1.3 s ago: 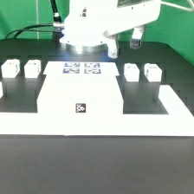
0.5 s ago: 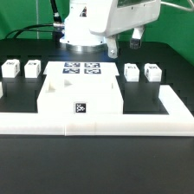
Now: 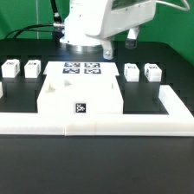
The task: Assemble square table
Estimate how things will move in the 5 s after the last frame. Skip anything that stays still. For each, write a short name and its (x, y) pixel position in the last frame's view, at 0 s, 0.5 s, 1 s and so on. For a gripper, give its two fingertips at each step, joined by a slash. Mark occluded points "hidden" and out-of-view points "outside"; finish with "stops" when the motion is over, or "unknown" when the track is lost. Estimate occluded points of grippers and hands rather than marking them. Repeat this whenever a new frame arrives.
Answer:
white square tabletop: (80, 93) (80, 93) (80, 93) (80, 93) (80, 93) (76, 93) (75, 93) (100, 97) (124, 101) (128, 103) (128, 103)
gripper: (111, 57)/(127, 49) (91, 65)/(94, 57) (90, 66)/(90, 58) (78, 85)/(81, 76) (78, 88)/(81, 78) (79, 83)/(80, 82) (79, 83)/(80, 82) (92, 85)/(92, 84) (120, 90)/(119, 90) (122, 92)/(122, 91) (122, 94)/(120, 88)

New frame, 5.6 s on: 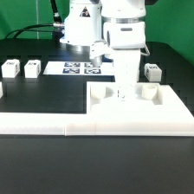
gripper: (122, 97)/(119, 86) (125, 89)/(124, 78) (148, 65)/(159, 58) (153, 63)/(171, 58) (149, 65)/(174, 63) (149, 67)/(175, 66) (147, 63)/(171, 63) (146, 62)/(170, 63) (146, 64)/(170, 66) (145, 69)/(168, 70) (147, 71)/(165, 72)

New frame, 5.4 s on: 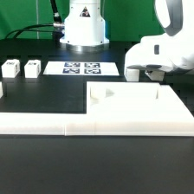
white tagged table leg: (155, 72) (152, 62) (149, 50) (150, 35) (166, 38) (166, 50) (163, 61) (166, 70) (169, 80) (166, 86) (165, 90)
gripper: (151, 71)/(161, 71) (151, 71)/(161, 71) (141, 39)/(153, 39) (142, 34)/(154, 34) (163, 36)/(178, 35) (157, 44)/(171, 43) (154, 52)/(170, 51) (161, 62)/(177, 60) (161, 74)/(177, 72) (155, 78)/(171, 77) (156, 84)/(171, 82)

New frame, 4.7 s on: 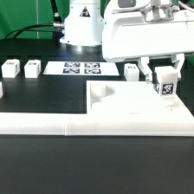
gripper: (156, 82)/(171, 81) (156, 84)/(171, 82) (146, 84)/(180, 81) (146, 85)/(180, 81) (147, 81)/(182, 77) (148, 82)/(183, 77) (146, 84)/(180, 79) (155, 83)/(171, 81) (160, 82)/(175, 84) (163, 81)/(174, 85) (166, 82)/(172, 86)

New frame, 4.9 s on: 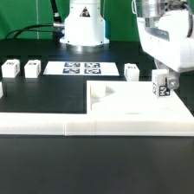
white tagged table leg: (162, 91) (164, 91) (165, 91) (166, 92) (165, 92) (167, 92) (165, 93) stops
gripper: (166, 82)/(171, 86) (157, 81)/(180, 87) (150, 82)/(185, 85) (148, 85)/(185, 82) (157, 84)/(174, 84) (163, 82)/(176, 86) (163, 83)/(172, 87) (152, 84)/(185, 87) (144, 85)/(182, 84) (146, 88)/(181, 84) (155, 86)/(174, 85)

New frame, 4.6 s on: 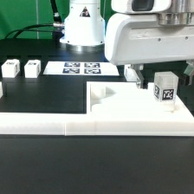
gripper: (147, 87)/(181, 84) (156, 86)/(173, 86) (157, 83)/(172, 87) (161, 82)/(167, 88) (156, 82)/(175, 93) (151, 83)/(184, 91) (152, 87)/(191, 88) (159, 87)/(186, 88) (159, 87)/(175, 90) (163, 86)/(171, 91) (166, 86)/(168, 92)

